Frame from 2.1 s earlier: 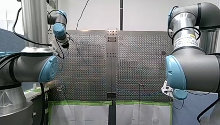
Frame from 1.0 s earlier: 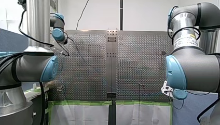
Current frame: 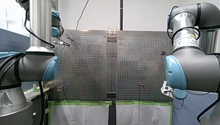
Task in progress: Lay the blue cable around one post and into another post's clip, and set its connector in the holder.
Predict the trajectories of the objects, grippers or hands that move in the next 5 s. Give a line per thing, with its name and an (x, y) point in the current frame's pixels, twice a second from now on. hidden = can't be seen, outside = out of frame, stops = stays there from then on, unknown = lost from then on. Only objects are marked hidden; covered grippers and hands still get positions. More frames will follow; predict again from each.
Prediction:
robot's left gripper: (61, 30) (61, 28) (63, 32) (64, 35) (65, 39) (66, 40) (66, 41) (66, 40) (67, 42) stops

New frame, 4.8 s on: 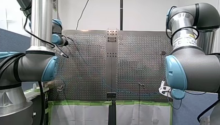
robot's left gripper: (66, 43) (66, 42) (66, 43) (66, 40) (64, 43) (61, 38) (62, 27) (68, 24) (70, 33) (69, 35) (69, 37)

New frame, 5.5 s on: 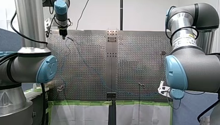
robot's left gripper: (64, 36) (63, 35) (63, 35) (64, 35) (69, 36) (78, 49) (85, 53) (91, 63) (97, 72) (109, 76) (123, 78)

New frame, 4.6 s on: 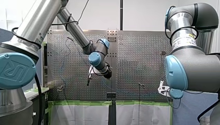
robot's left gripper: (110, 76) (125, 78) (125, 77) (123, 86) (121, 94) (120, 91) (119, 90) stops

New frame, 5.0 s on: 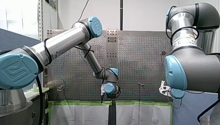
blue cable: (98, 75) (99, 74) (99, 74) (100, 74) (101, 74) (102, 74) stops
robot's left gripper: (119, 90) (120, 89) (121, 89) (122, 89) (125, 88) (126, 89) (129, 88) (129, 87) (128, 88) (124, 89) (124, 89)
robot's right gripper: (173, 92) (174, 92) (175, 92) (176, 92) (177, 92) (181, 89) (183, 87) (181, 85) (178, 84) (175, 82) (172, 82)

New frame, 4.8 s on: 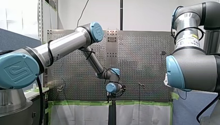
robot's right gripper: (172, 82) (172, 82) (173, 82) (173, 82) (174, 82) (173, 82) (174, 82) (173, 82) (173, 84) (173, 84) (167, 83)

